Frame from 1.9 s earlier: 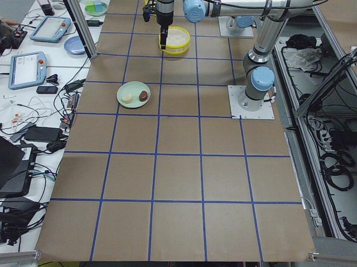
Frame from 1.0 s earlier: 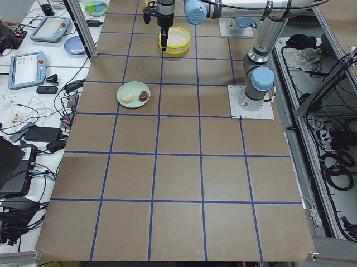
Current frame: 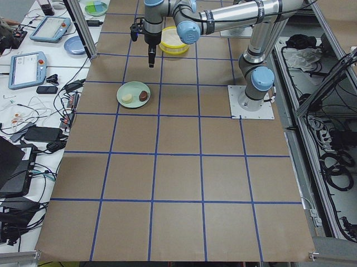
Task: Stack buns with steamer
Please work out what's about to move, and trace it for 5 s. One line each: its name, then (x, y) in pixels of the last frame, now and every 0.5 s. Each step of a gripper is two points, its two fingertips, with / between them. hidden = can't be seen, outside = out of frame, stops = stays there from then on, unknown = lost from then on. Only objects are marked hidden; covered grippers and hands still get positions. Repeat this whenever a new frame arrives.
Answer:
pale yellow bun: (127, 98) (127, 98) (127, 98) (127, 98) (127, 96) (129, 84) (134, 71) (153, 51) (171, 38) (174, 39) (175, 39)
yellow steamer tier: (158, 6) (158, 6) (158, 6) (158, 6) (159, 5) (162, 5) (165, 4) hidden hidden (171, 7) (172, 11)
robot's left gripper: (151, 67)/(152, 55) (137, 78)/(136, 67) (130, 91)/(128, 79) (126, 101)/(124, 90) (126, 104)/(125, 95) (127, 98)/(127, 95) (130, 73)/(130, 71) (149, 44)/(149, 43) (170, 41)/(170, 40) (174, 43)/(173, 40) (175, 44)/(172, 34)
robot's right gripper: outside outside outside outside outside outside outside outside outside outside (175, 3)/(175, 2)

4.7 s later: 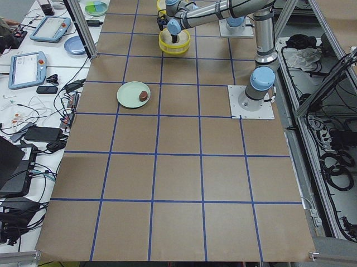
brown bun: (143, 96) (143, 96) (143, 96) (143, 96) (143, 96) (143, 96) (143, 96) (143, 96) (140, 94) (138, 90) (139, 74)
yellow steamer tier: (171, 7) (172, 13) (174, 18) (175, 23) (175, 27) (175, 31) stops
robot's left gripper: (174, 43)/(173, 37) (175, 43)/(172, 33) (169, 40)/(167, 29) (152, 54)/(152, 44) (143, 78)/(144, 67) (135, 96)/(139, 85) (136, 101)/(141, 90) (142, 103)/(145, 92) (141, 100)/(143, 95) (135, 94)/(136, 91) (134, 82)/(135, 80)
robot's right gripper: outside (174, 4)/(175, 4) (175, 7)/(175, 6) (175, 15)/(175, 15) (176, 21)/(176, 21) (176, 23)/(176, 22) (176, 24)/(176, 23) (174, 22)/(174, 21) (174, 22)/(174, 22) (175, 22)/(175, 22) (173, 22)/(173, 19)

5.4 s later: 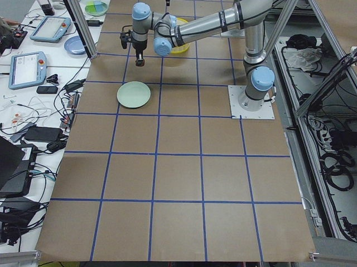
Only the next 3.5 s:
brown bun: (140, 62) (154, 46) (169, 30) (170, 31) (168, 33) stops
robot's left gripper: (139, 65)/(139, 63) (156, 36)/(155, 34) (170, 28)/(169, 27) (179, 33)/(175, 26) (173, 32)/(170, 20) (158, 37)/(159, 26) (158, 47)/(158, 37) (168, 47)/(167, 36)
robot's right gripper: (169, 7)/outside outside outside stops

